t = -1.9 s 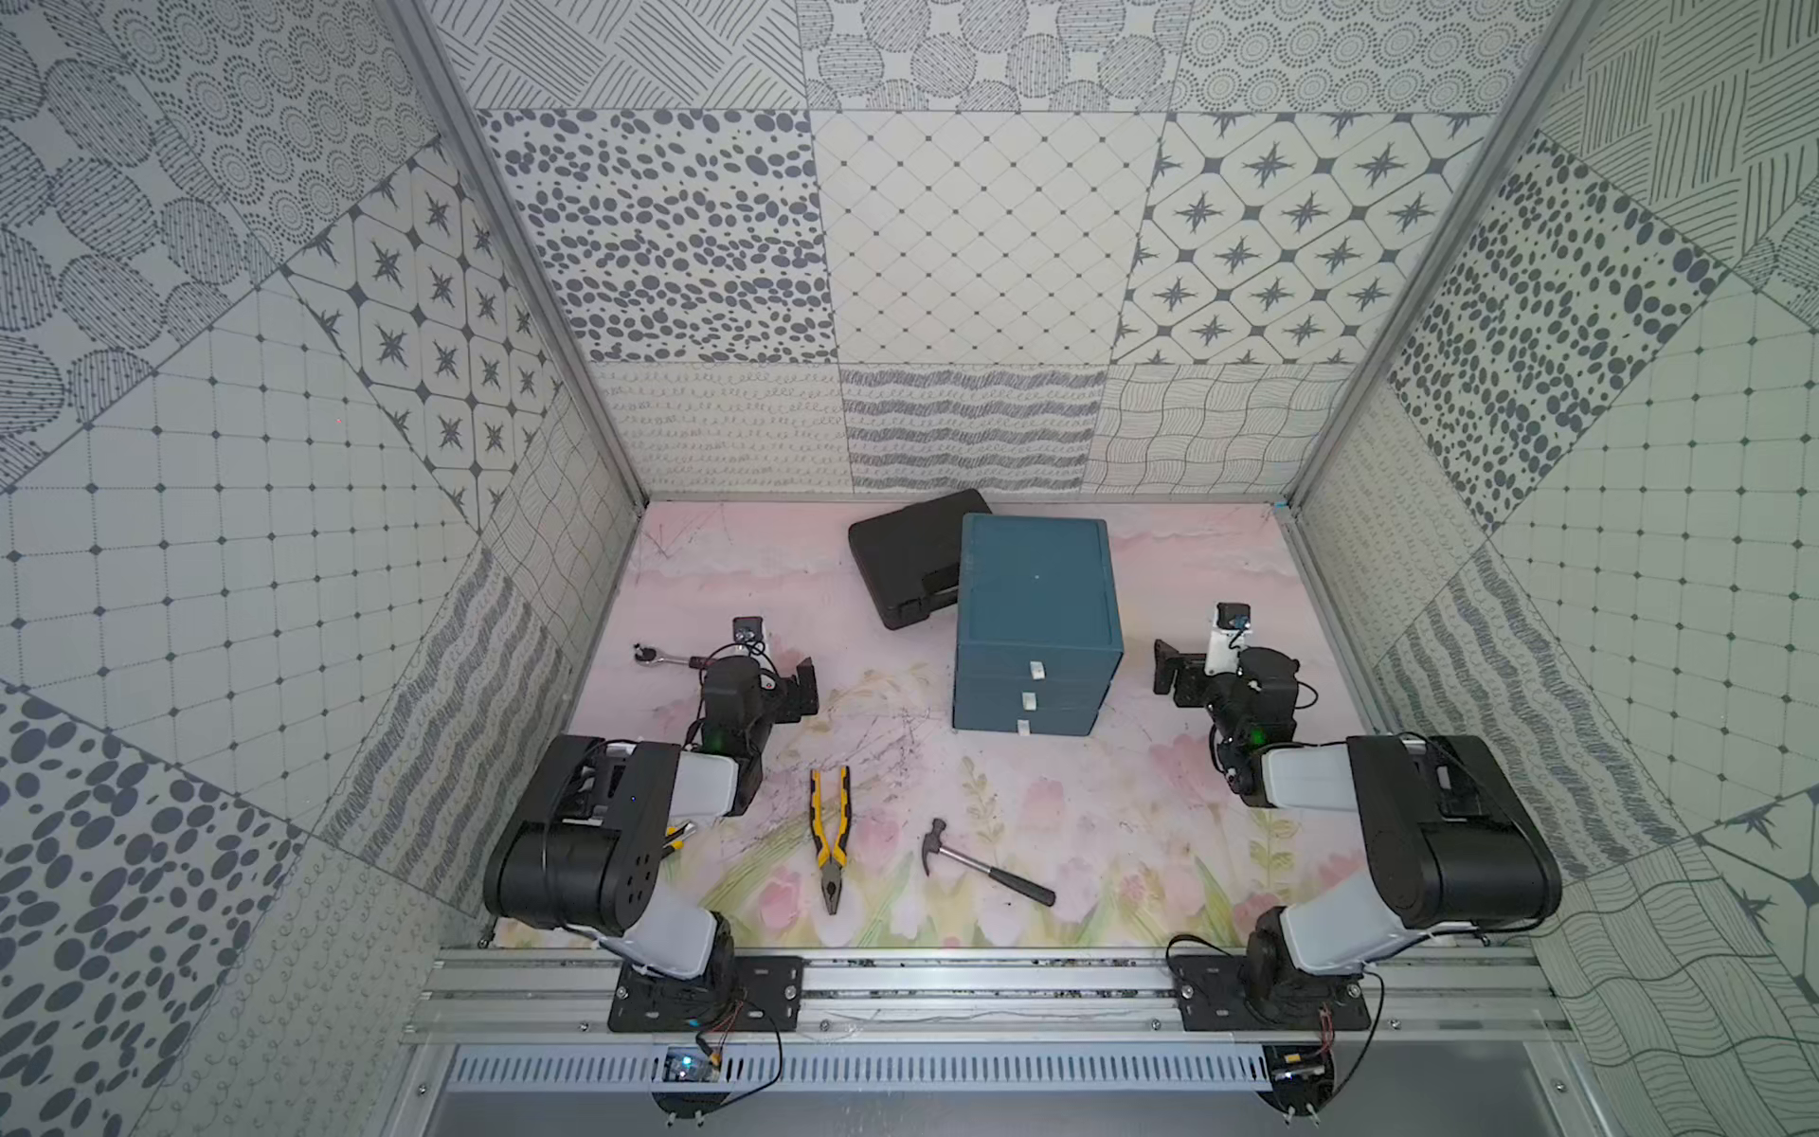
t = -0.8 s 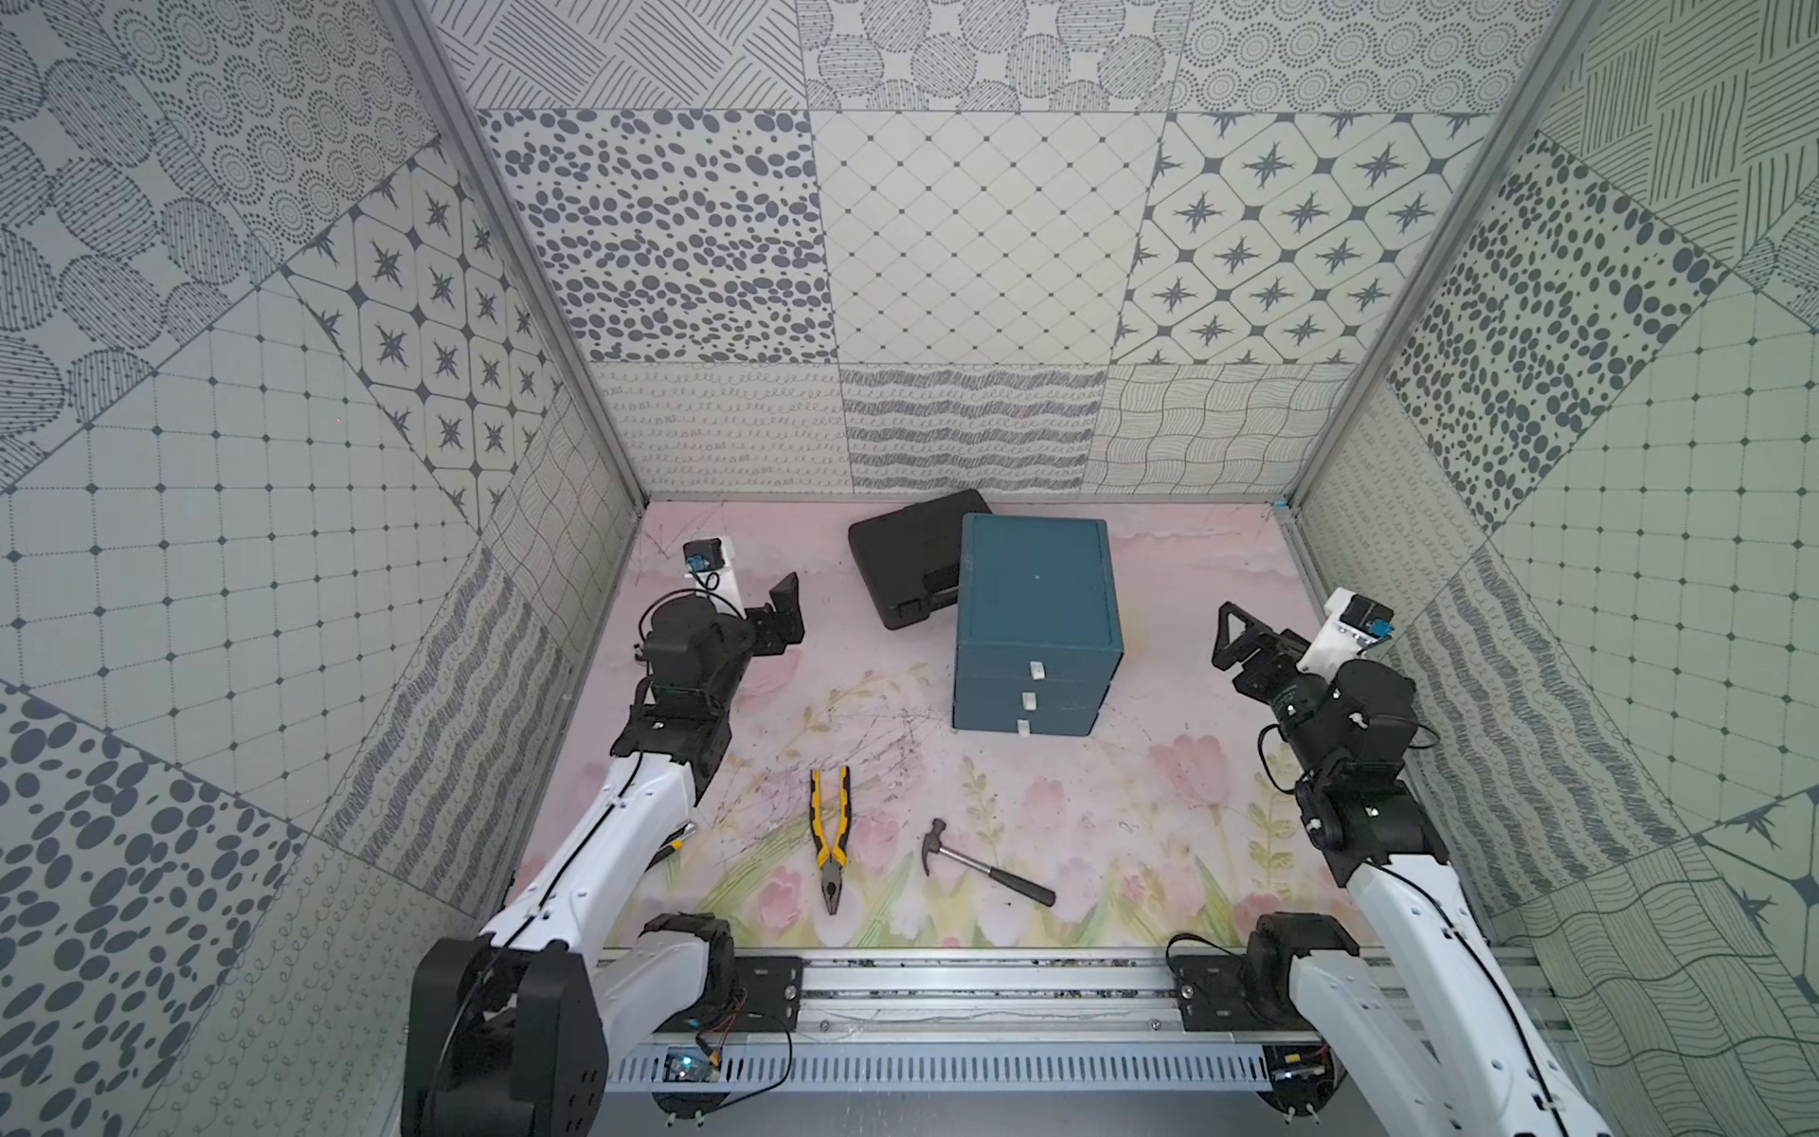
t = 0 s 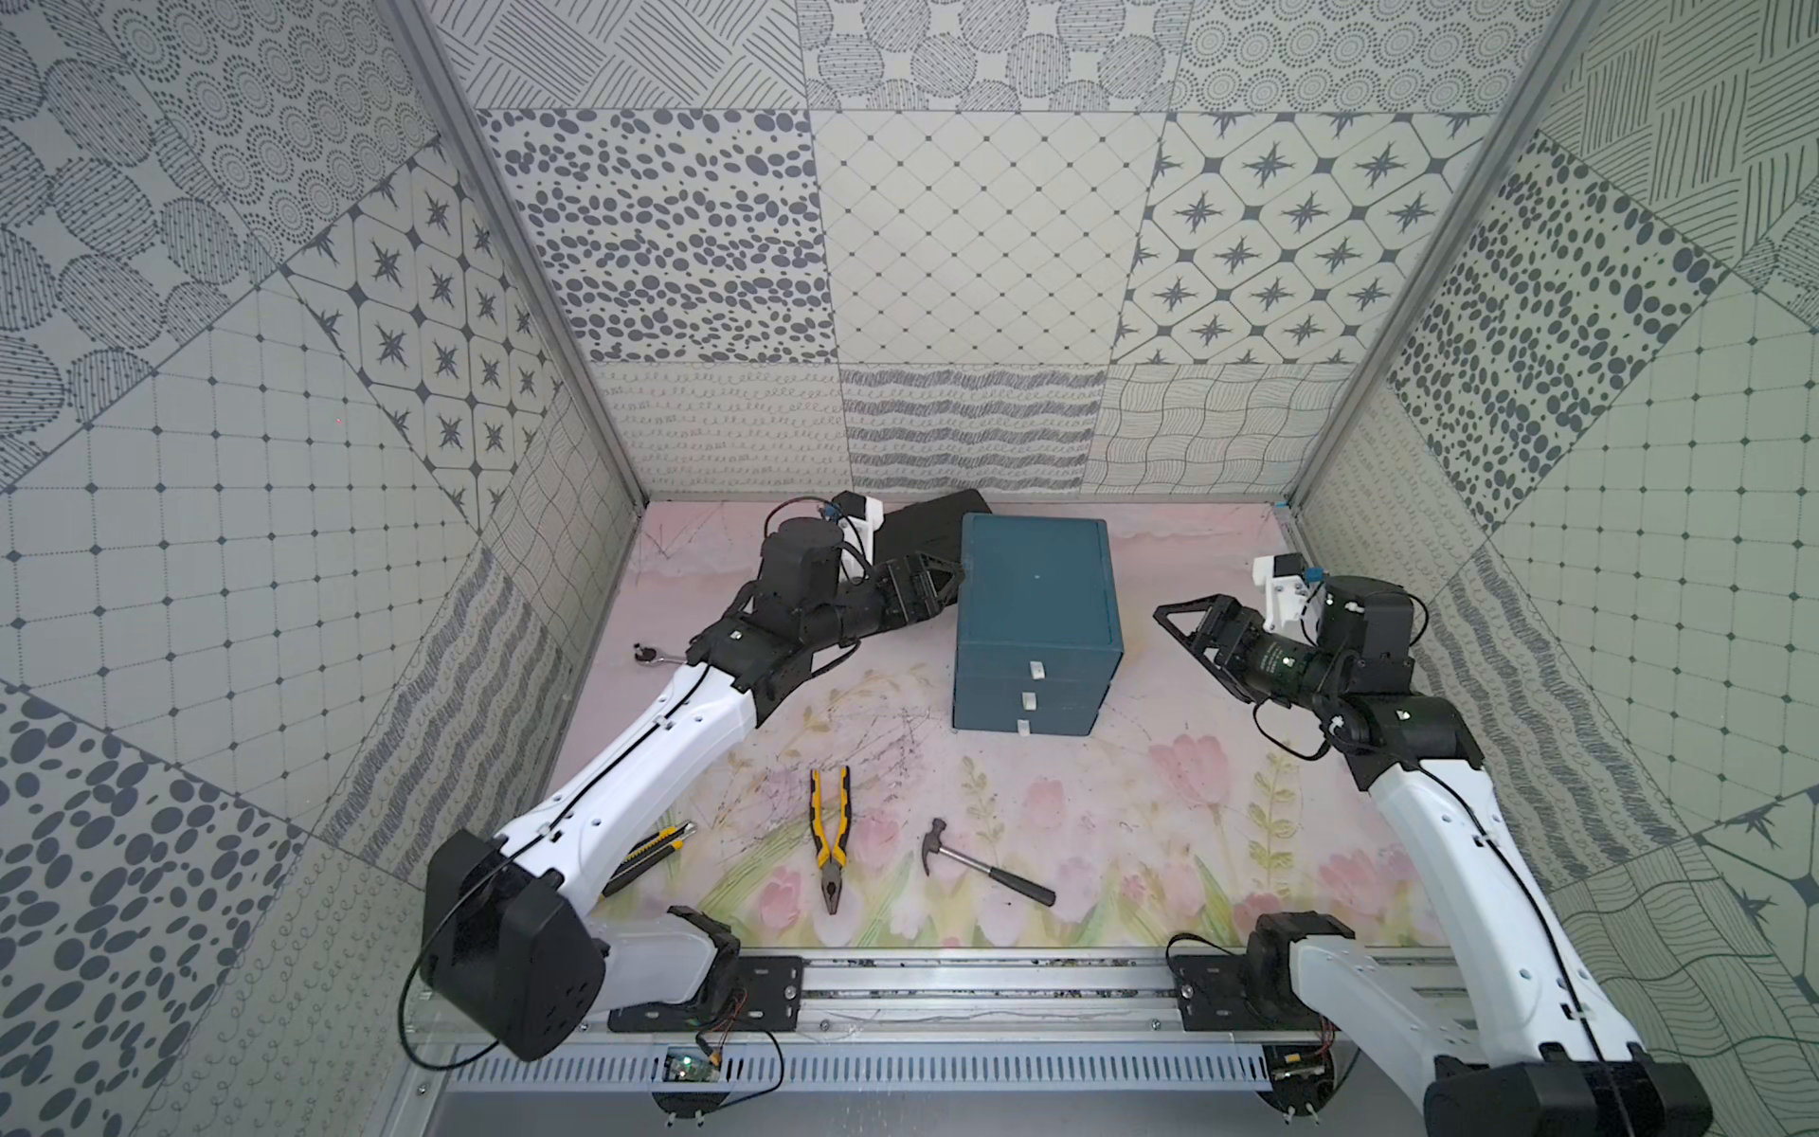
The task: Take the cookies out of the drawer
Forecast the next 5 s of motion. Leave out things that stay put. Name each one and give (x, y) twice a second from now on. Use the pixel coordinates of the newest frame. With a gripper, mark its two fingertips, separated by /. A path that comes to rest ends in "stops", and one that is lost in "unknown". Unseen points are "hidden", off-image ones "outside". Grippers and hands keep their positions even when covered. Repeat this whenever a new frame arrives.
teal drawer cabinet: (1034, 625) (1040, 625) (1063, 620) (1077, 617) (1073, 616) (1049, 614) stops
left gripper: (961, 577)/(944, 560) (1000, 560)/(981, 537) (1012, 560)/(992, 534) (1025, 559)/(1008, 537) (987, 609)/(969, 590) (996, 705)/(976, 688) (1043, 682)/(1020, 671) (1043, 662)/(1020, 651) (1040, 654)/(1021, 644) (1035, 654)/(1023, 648) (1023, 668)/(1012, 662)
right gripper: (1154, 614)/(1182, 603) (1137, 611)/(1163, 600) (1145, 634)/(1168, 623) (1148, 647)/(1171, 635) (1128, 629)/(1150, 614) (1095, 633)/(1116, 617) (1140, 646)/(1165, 637) (1140, 649)/(1165, 639) (1143, 650)/(1168, 640) (1148, 648)/(1173, 640) (1090, 657)/(1108, 647)

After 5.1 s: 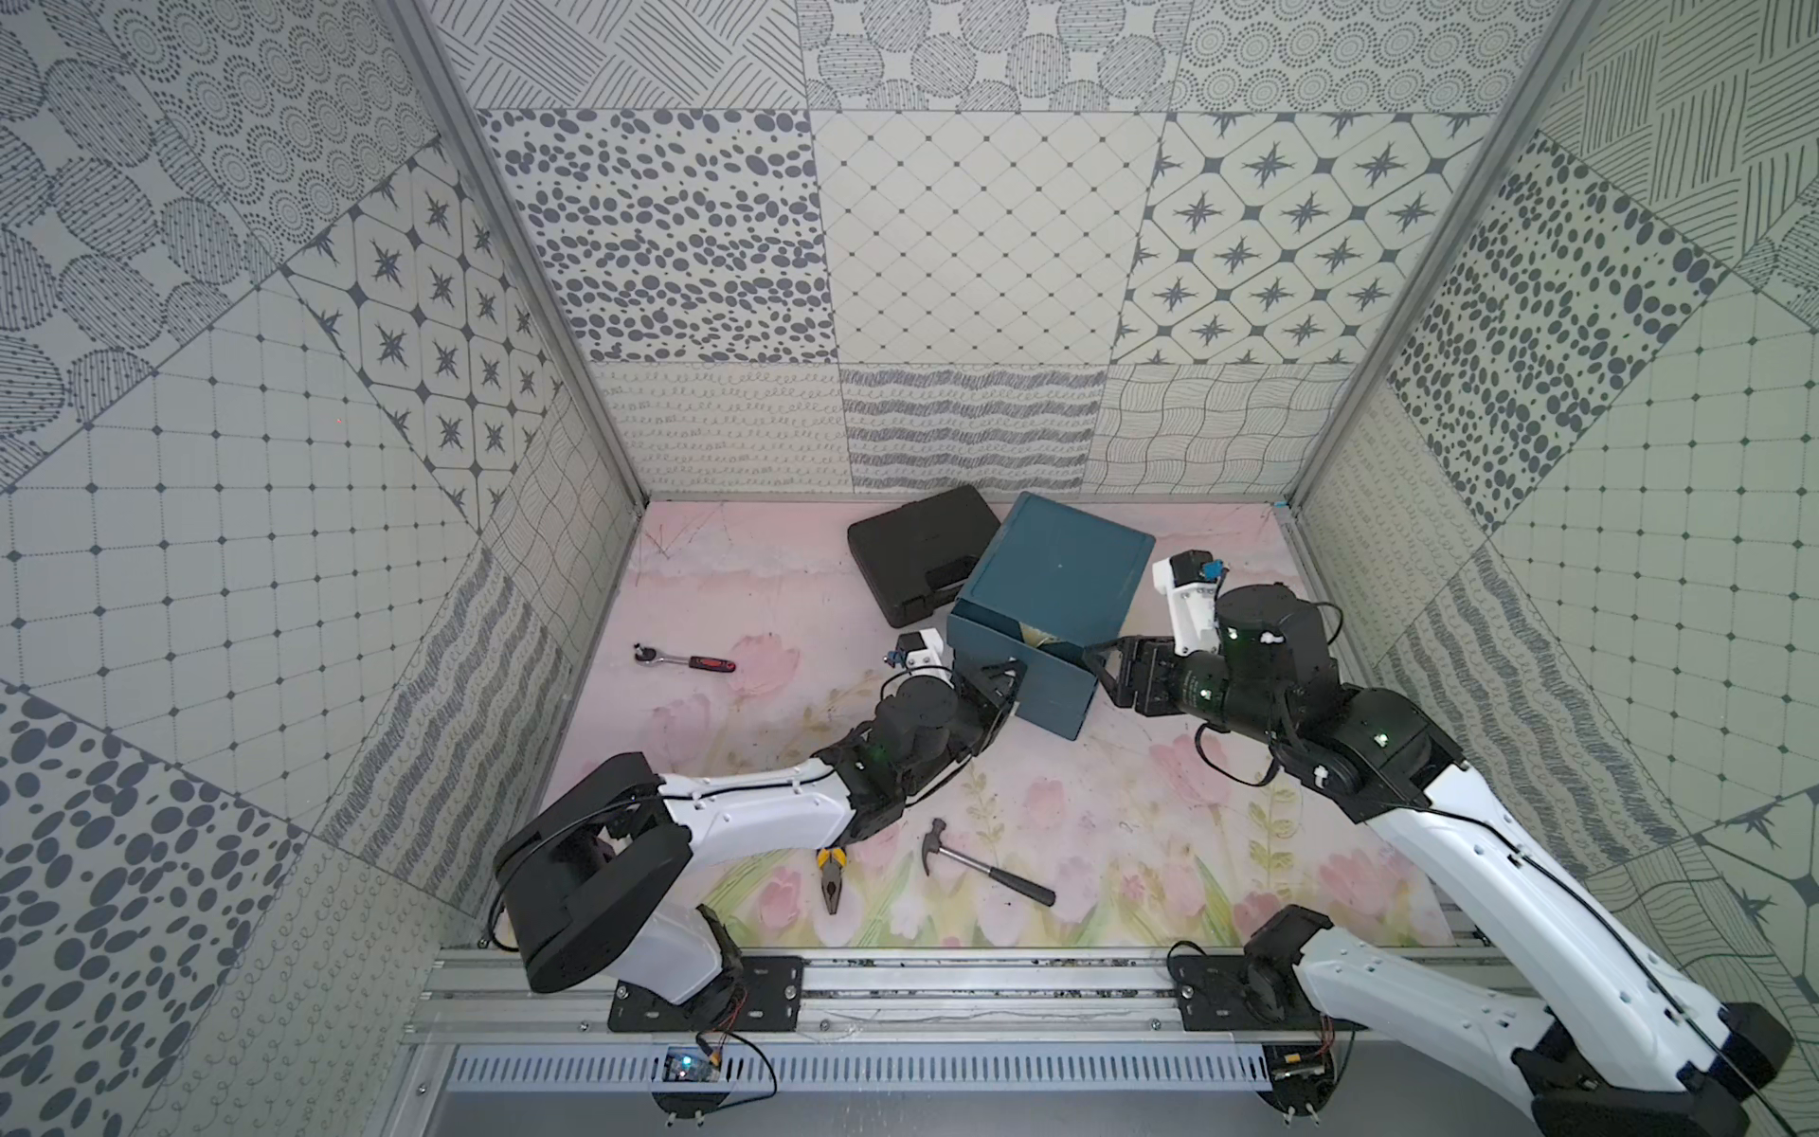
teal drawer: (1020, 657) (995, 671) (983, 679) (978, 691) stops
yellow cookie packet: (1040, 637) (1023, 662) (1012, 682) (1000, 696) stops
left gripper: (1020, 671)/(1009, 665) (981, 705)/(969, 699) (964, 728)/(952, 722) (952, 742)/(941, 736) stops
right gripper: (1077, 659)/(1094, 648) (1034, 651)/(1046, 637) (1026, 648)/(1040, 628) (986, 711)/(998, 682) stops

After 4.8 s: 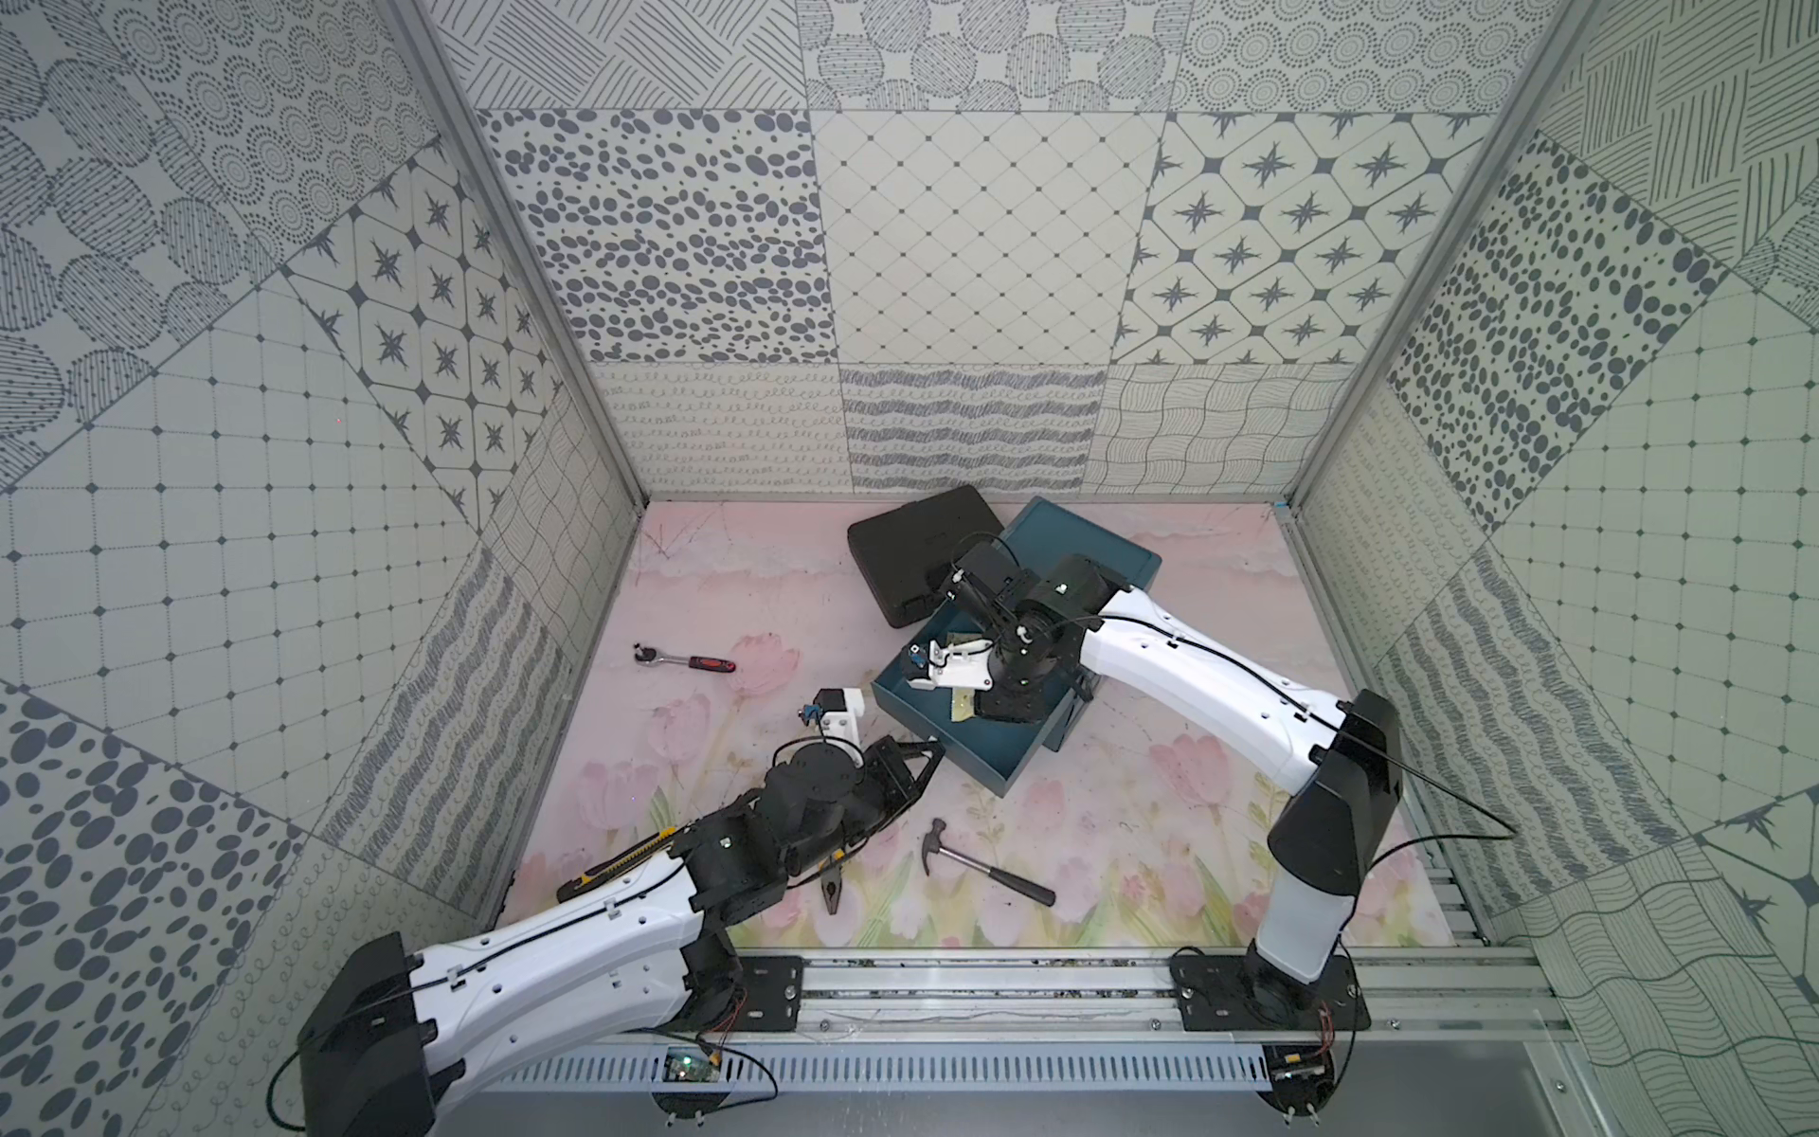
yellow cookie packet: (989, 699) (998, 679) (1050, 729) (1103, 779) (1145, 819) stops
right gripper: (986, 713)/(989, 688) (1009, 699)/(1012, 677) (1053, 742)/(1066, 728) (1096, 785)/(1119, 780) (1126, 801)/(1156, 802) (1100, 715)/(1123, 704) (1060, 648)/(1077, 628) (979, 662)/(1010, 659) (946, 669)/(983, 674) stops

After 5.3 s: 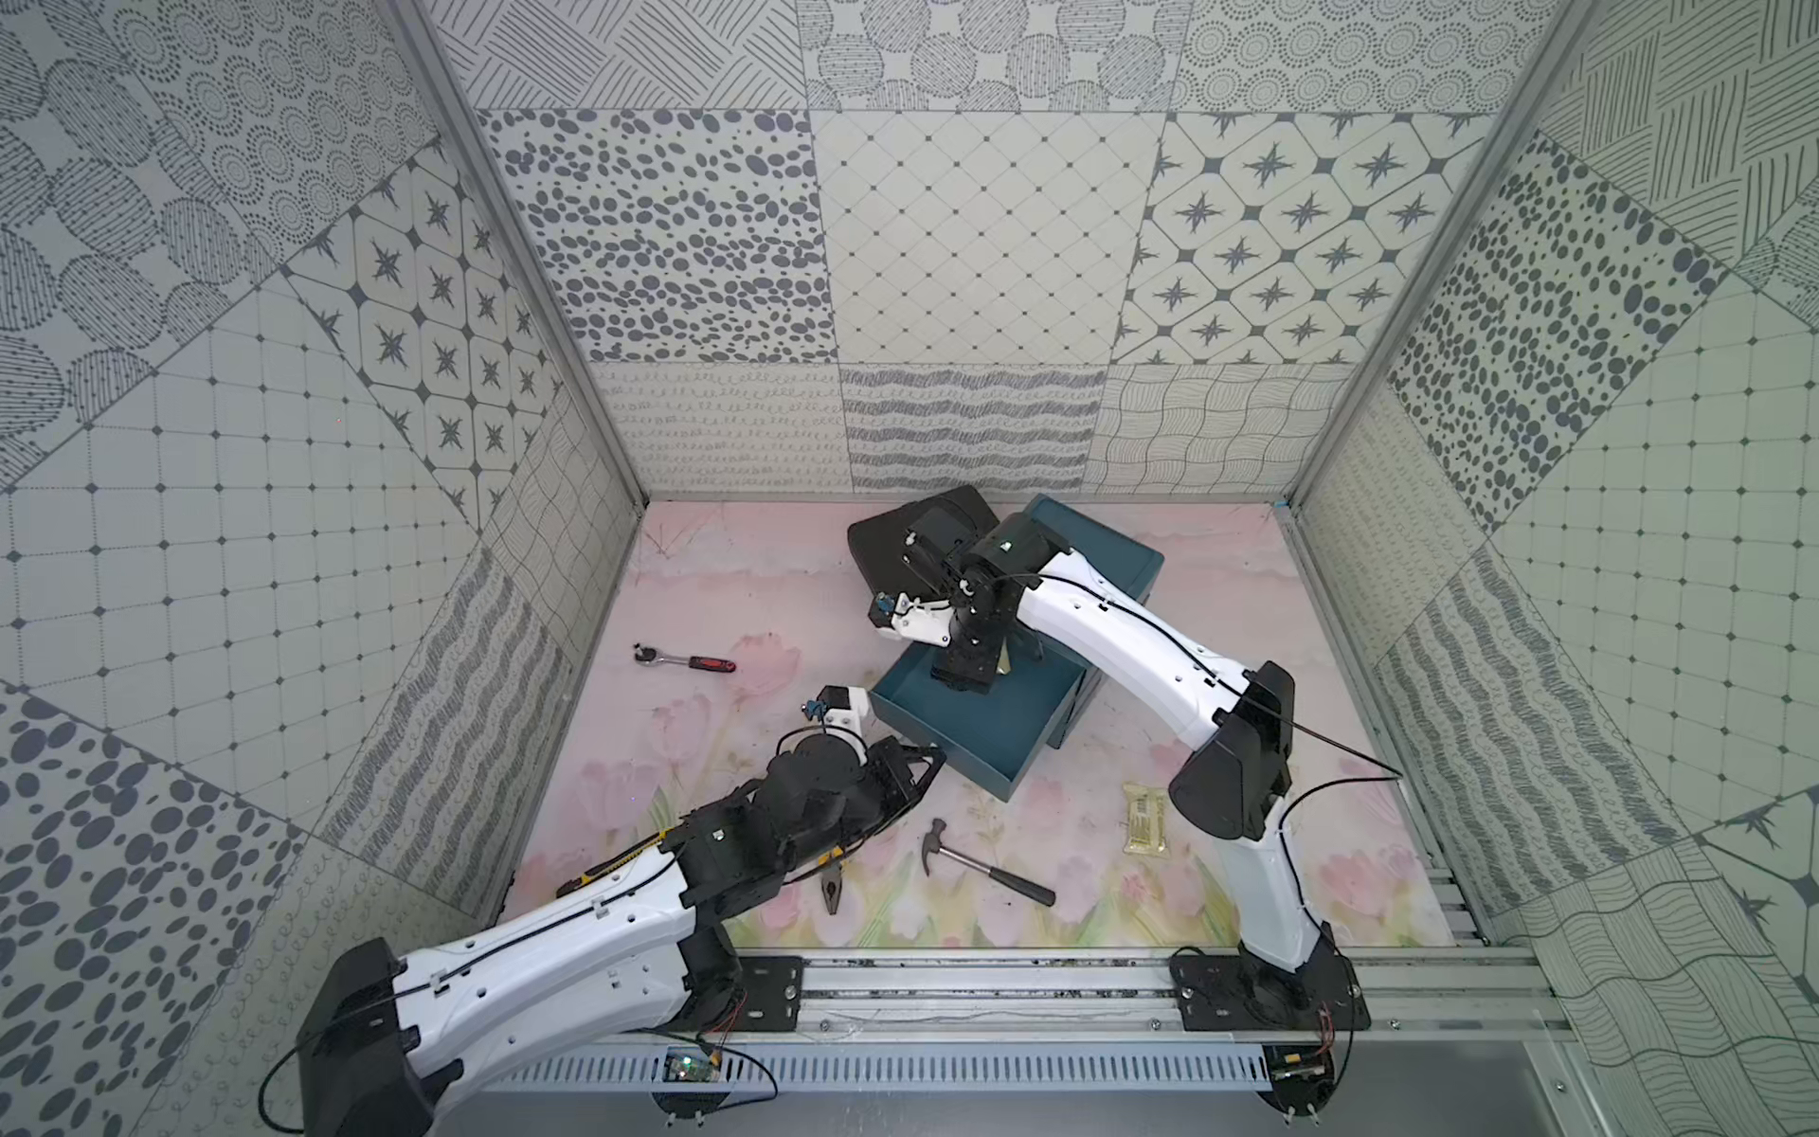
yellow cookie packet: (978, 654) (983, 662) (983, 662) (979, 670) (974, 678) (972, 681) (991, 674) hidden (1194, 799) (1190, 811) (1188, 819)
right gripper: (946, 679)/(983, 685) (946, 694)/(983, 699) (952, 691)/(989, 694) (955, 692)/(988, 695) (959, 694)/(986, 696) (960, 694)/(986, 696) (989, 692)/(1012, 695) (1114, 730)/(1132, 733) (1179, 780)/(1198, 783) (1176, 810)/(1201, 816) (1170, 788)/(1201, 800)

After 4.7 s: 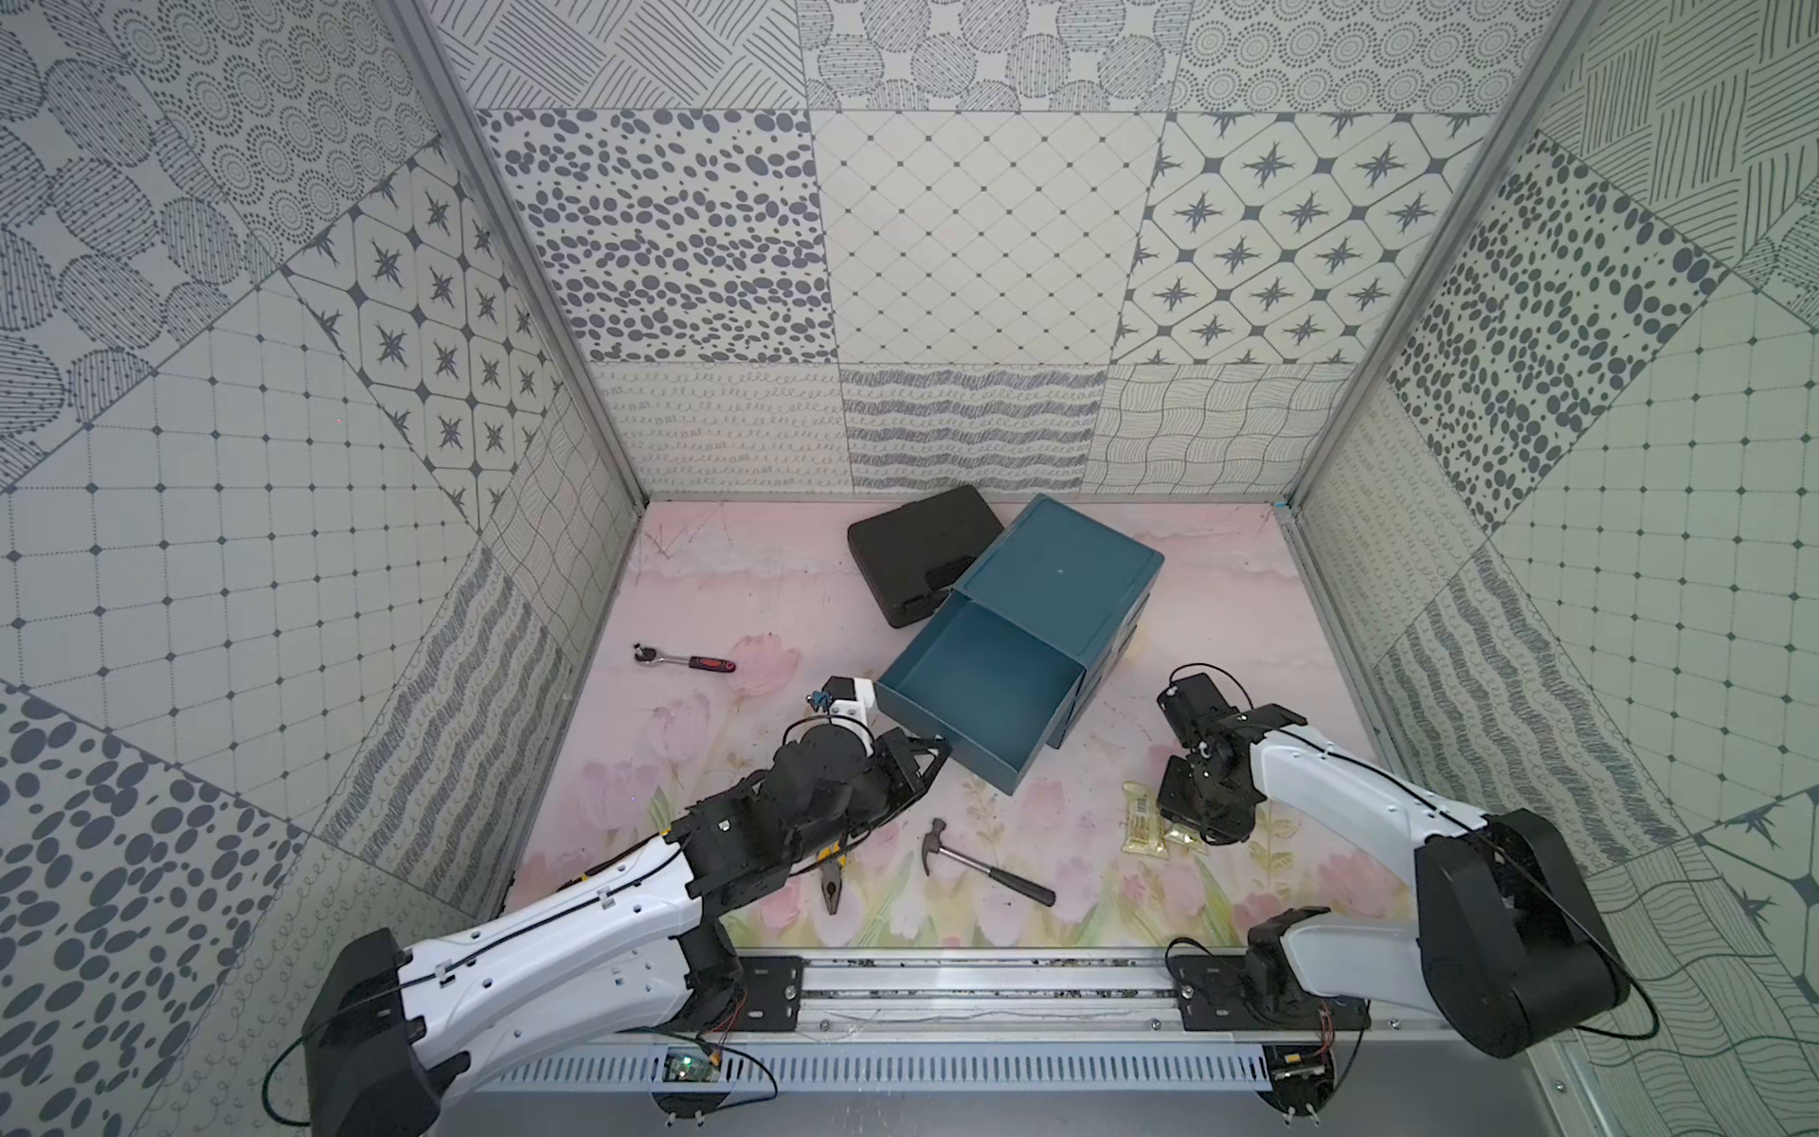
teal drawer: (981, 688) (981, 688) (986, 682) (997, 674) (1009, 666) (1020, 656) stops
left gripper: (949, 745)/(938, 739) (952, 742)/(941, 736) (961, 736)/(949, 731) (978, 720)/(967, 715) (996, 703)/(984, 697) (1017, 679)/(1005, 672) (1029, 666)/(1017, 656) (1004, 697)/(988, 683) (1018, 692)/(998, 680) (1034, 677)/(1015, 665) (1028, 681)/(1015, 674)
right gripper: (1174, 819)/(1202, 827) (1168, 767)/(1199, 782) (1134, 574)/(1154, 563) (1096, 596)/(1113, 580) (1066, 614)/(1080, 594) (1069, 614)/(1083, 594) (1071, 614)/(1085, 594) (1069, 614)/(1083, 594) (1100, 601)/(1121, 587) (1117, 608)/(1143, 597) (1068, 635)/(1091, 622)

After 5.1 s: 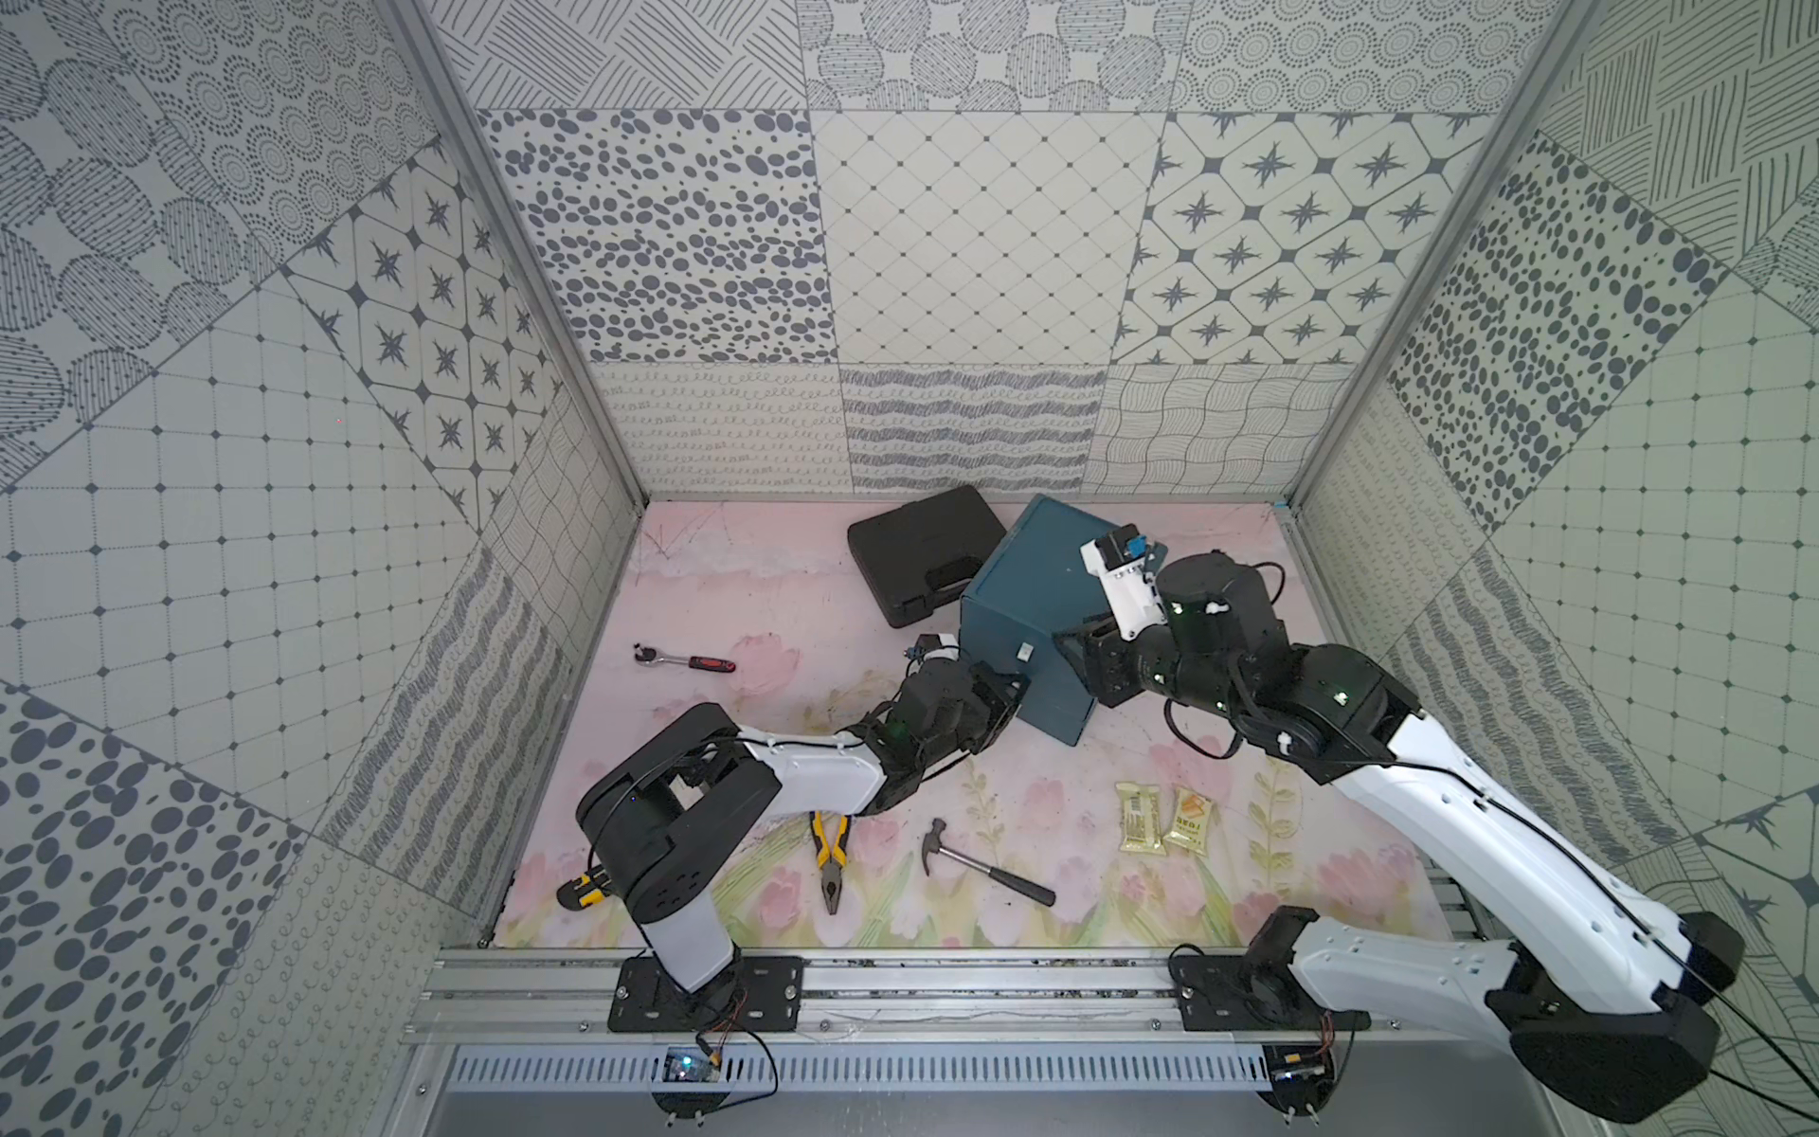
teal drawer: (1023, 682) (1014, 691) (1001, 701) (989, 711) stops
left gripper: (1026, 682)/(1015, 677) (1011, 698)/(1000, 692) (986, 725)/(975, 719) (963, 751)/(951, 746) (949, 762)/(937, 756) stops
right gripper: (1054, 642)/(1077, 628) (1026, 663)/(1046, 646) (1024, 664)/(1044, 649) (1022, 666)/(1042, 652) (995, 679)/(1019, 666) (927, 710)/(958, 719) (927, 700)/(958, 711) stops

